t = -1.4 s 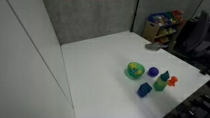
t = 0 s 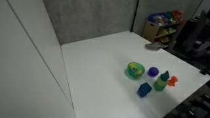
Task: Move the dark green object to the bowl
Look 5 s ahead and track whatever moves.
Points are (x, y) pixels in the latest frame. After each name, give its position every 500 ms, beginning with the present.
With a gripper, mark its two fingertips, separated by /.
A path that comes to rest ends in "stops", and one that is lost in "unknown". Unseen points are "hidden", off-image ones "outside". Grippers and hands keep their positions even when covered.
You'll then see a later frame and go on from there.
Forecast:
dark green toy: (165, 76) (165, 76) (165, 76) (165, 76) (165, 76) (164, 75) (161, 68) (157, 62) (152, 61) (146, 61) (143, 63)
gripper: (202, 44)/(196, 49) (193, 52)/(181, 55) (187, 64)/(174, 65) (181, 71)/(168, 71) (178, 75)/(165, 76) (171, 76)/(165, 77) (167, 72)/(163, 73) (161, 62)/(159, 63) (153, 58)/(151, 58) (149, 61)/(147, 61) (145, 64)/(143, 65)

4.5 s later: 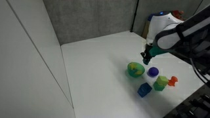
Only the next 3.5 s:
dark green toy: (146, 60) (143, 63) (141, 65) (140, 66) stops
gripper: (149, 61)/(147, 61) (146, 64)/(143, 64) (147, 63)/(140, 65) (150, 56)/(140, 59) (156, 43)/(144, 46) (169, 36)/(156, 38) (190, 30)/(176, 33) outside/(199, 20)

